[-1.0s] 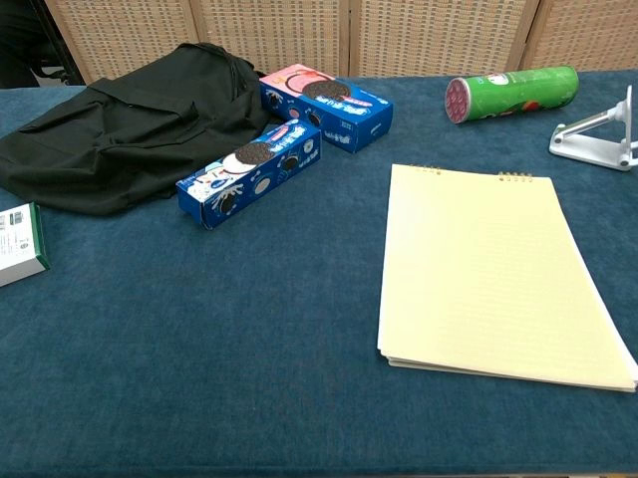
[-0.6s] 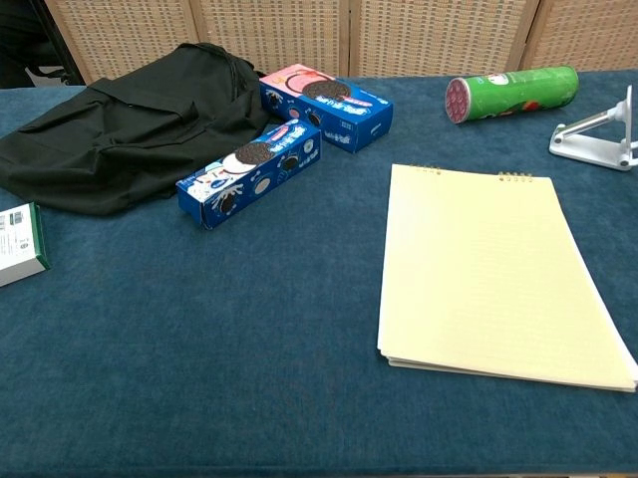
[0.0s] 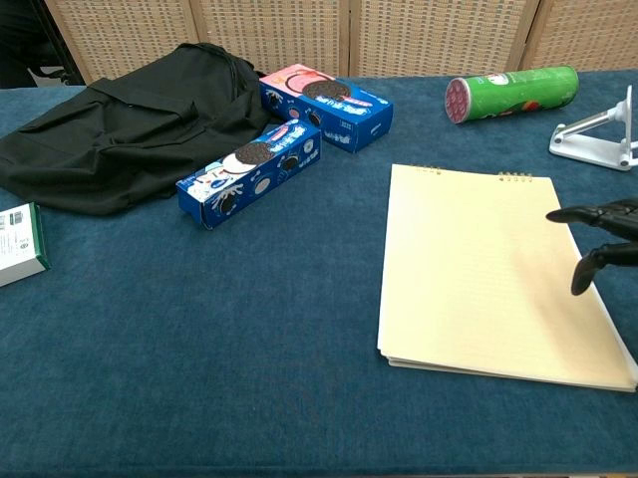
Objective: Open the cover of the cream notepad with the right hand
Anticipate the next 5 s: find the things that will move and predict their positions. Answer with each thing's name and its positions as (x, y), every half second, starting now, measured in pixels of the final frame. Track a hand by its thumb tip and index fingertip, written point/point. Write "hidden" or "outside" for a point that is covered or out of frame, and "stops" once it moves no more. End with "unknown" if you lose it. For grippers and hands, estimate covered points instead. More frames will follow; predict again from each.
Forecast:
cream spiral notepad: (488, 273) (488, 273) (488, 273) (488, 273) (480, 267) (469, 255) (462, 250) (457, 252) (451, 274) (438, 296) (433, 265)
right robot hand: (636, 337)/(576, 292) (612, 369)/(563, 328) (636, 387)/(584, 346) (635, 388)/(584, 351) (612, 383)/(566, 344) (588, 356)/(573, 338) (563, 338)/(554, 330) (539, 340)/(530, 333) (504, 363)/(493, 357) (484, 385)/(472, 381) (457, 260)/(446, 250)

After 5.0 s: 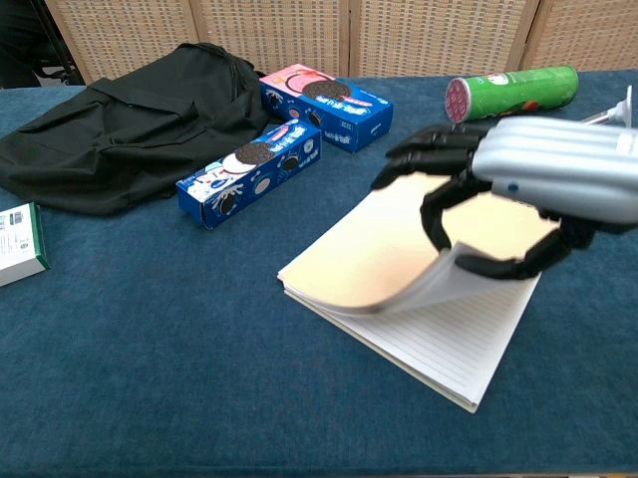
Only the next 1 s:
cream spiral notepad: (433, 265) (433, 213) (473, 174)
right robot hand: (457, 260)/(446, 250) (512, 59)/(511, 43) outside

